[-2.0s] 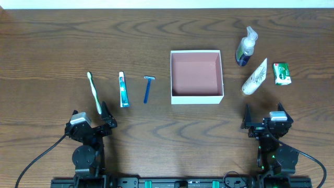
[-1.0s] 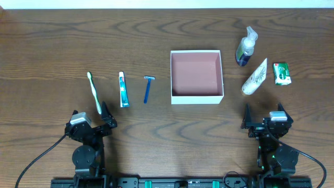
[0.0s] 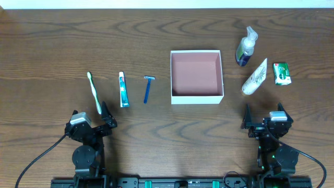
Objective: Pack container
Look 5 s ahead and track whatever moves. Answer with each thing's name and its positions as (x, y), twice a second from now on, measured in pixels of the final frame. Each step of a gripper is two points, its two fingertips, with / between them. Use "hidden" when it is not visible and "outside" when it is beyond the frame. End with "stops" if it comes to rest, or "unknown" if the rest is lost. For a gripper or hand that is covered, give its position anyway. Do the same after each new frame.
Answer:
robot's left gripper: (76, 111)/(103, 103) (75, 105)/(101, 98) (73, 85)/(108, 87) (91, 54)/(120, 53) (100, 73)/(124, 63) (96, 73)/(121, 67) (105, 83)/(129, 79) (107, 79)/(130, 75) (108, 82)/(130, 78) (109, 87)/(131, 84) (109, 89)/(131, 85)

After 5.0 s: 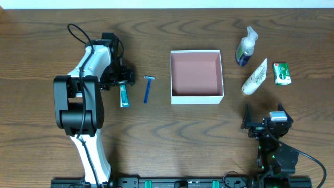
teal toothpaste tube: (124, 90) (121, 90) (124, 67) (138, 41) (160, 50) (181, 63) (184, 74) (183, 79) stops
robot's left gripper: (109, 89)/(131, 85) (117, 88)/(123, 87) (118, 82)/(122, 81) (136, 32)/(140, 31) (188, 38)/(191, 38) (184, 56)/(186, 56) (182, 66)/(184, 66) (181, 73)/(184, 73) (180, 73)/(185, 73) (189, 73)/(193, 73) (189, 74)/(190, 74)

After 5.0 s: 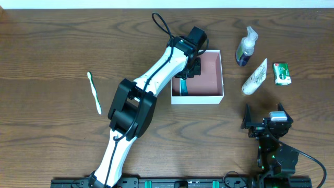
robot's left gripper: (189, 74)/(190, 74) (189, 75)/(189, 75) (188, 75)/(188, 75) (187, 74)/(187, 74) (184, 77)/(184, 77) (182, 76)/(183, 76) (180, 76)/(181, 76) (186, 65)/(186, 65) (155, 55)/(161, 55) (113, 69)/(122, 67) (93, 86)/(100, 83)

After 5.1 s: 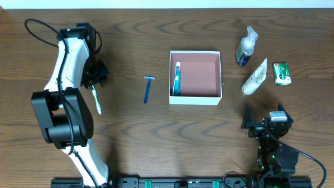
green and white toothbrush: (94, 93) (94, 93) (94, 93) (94, 93) (94, 93) (95, 93) (96, 92) (103, 80) (153, 42) (184, 56) (182, 64)
robot's left gripper: (93, 88)/(100, 85) (84, 89)/(91, 86) (88, 88)/(95, 85) (90, 91)/(97, 89) (92, 95)/(98, 93) (93, 95)/(98, 93) (96, 94)/(96, 94) (96, 82)/(96, 82) (163, 44)/(164, 44) (184, 60)/(185, 60) (181, 65)/(181, 65)

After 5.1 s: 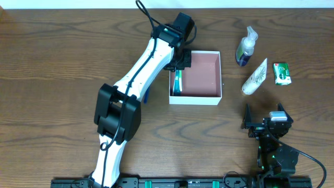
green and white toothbrush: (181, 66) (178, 72) (178, 73) (179, 76) (180, 79) (185, 81) (190, 81) stops
robot's left gripper: (180, 67)/(181, 67) (179, 71)/(179, 71) (178, 74)/(178, 74) (181, 76)/(182, 76) (179, 80)/(180, 80) (177, 79)/(182, 79) (185, 73)/(186, 73) (197, 72)/(197, 72) (199, 78)/(200, 79) (199, 80)/(199, 80) (197, 79)/(197, 79)

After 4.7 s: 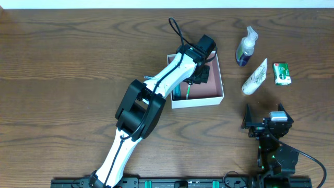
robot's left gripper: (197, 80)/(198, 80) (196, 80)/(196, 80) (191, 80)/(191, 80) (187, 79)/(188, 79) (186, 79)/(186, 79) (187, 61)/(188, 61) (164, 65)/(169, 64) (163, 62)/(170, 61) (166, 68)/(172, 67) (169, 69)/(170, 69) (170, 68)/(170, 68)

